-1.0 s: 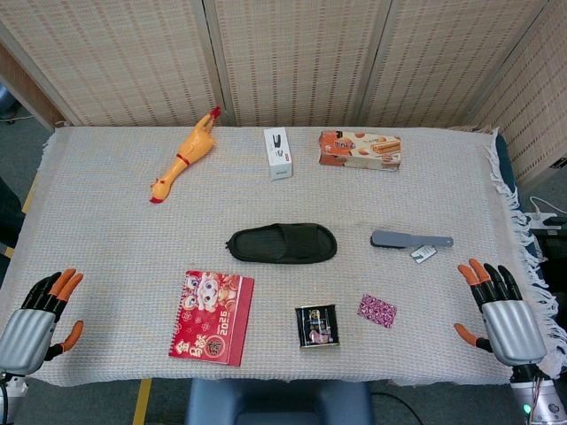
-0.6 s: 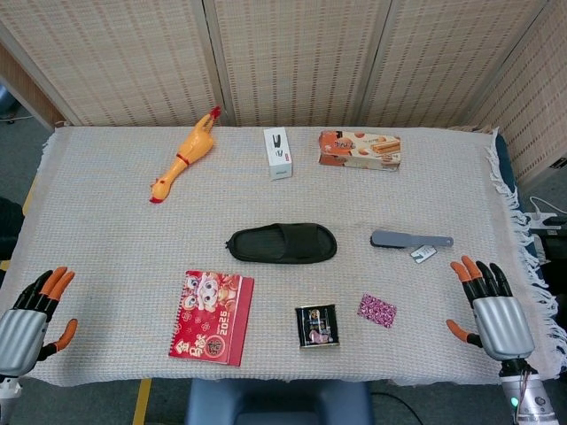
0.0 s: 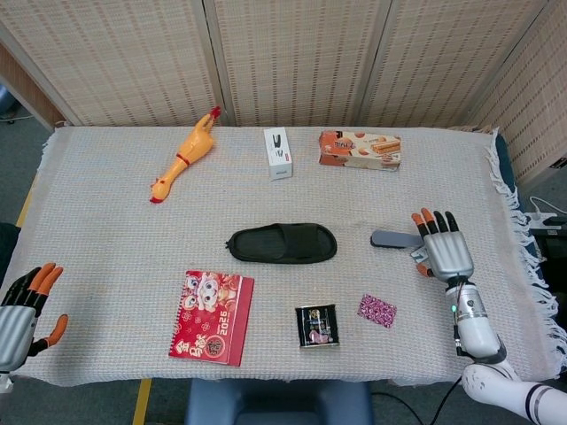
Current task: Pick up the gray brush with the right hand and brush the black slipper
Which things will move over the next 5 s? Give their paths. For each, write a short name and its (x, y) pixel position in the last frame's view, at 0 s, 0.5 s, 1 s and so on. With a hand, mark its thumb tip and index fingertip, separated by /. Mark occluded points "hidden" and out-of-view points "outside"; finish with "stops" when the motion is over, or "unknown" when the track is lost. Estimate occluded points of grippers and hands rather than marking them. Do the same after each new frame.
gray brush: (410, 240) (410, 240) (410, 240) (411, 241) (409, 242) (408, 239) (403, 231) (372, 238) (335, 242) (331, 239) (321, 237)
left robot hand: (65, 316)/(61, 268) (63, 317)/(60, 270) (63, 319)/(63, 272) (61, 320)/(61, 273) (60, 322)/(60, 274) (59, 322)/(61, 275) (62, 322)/(63, 276) (67, 321)/(70, 275) (55, 324)/(57, 277) stops
right robot hand: (418, 267)/(413, 215) (413, 255)/(409, 222) (402, 252)/(398, 222) (400, 248)/(398, 225) (398, 248)/(396, 225) (396, 244)/(394, 220) (391, 238)/(389, 214) (361, 246)/(356, 221) (324, 250)/(317, 226) (320, 247)/(313, 225) (310, 246)/(303, 224)

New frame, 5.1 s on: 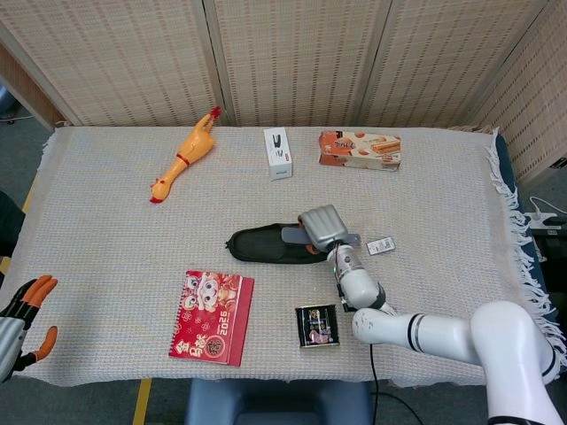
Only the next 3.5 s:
gray brush: (320, 237) (330, 239) (335, 239) (335, 240) (340, 242) (372, 251) (431, 275) (431, 279)
left robot hand: (54, 328)/(57, 280) (57, 331)/(61, 283) (60, 333)/(64, 286) (62, 334)/(66, 287) (62, 337)/(68, 290) (64, 340)/(70, 293) (70, 338)/(77, 291) (75, 336)/(83, 290)
right robot hand: (308, 246)/(301, 224) (318, 247)/(312, 225) (323, 248)/(316, 226) (323, 248)/(316, 226) (328, 251)/(321, 228) (359, 260)/(352, 236) (419, 286)/(410, 257) (415, 299)/(400, 256)

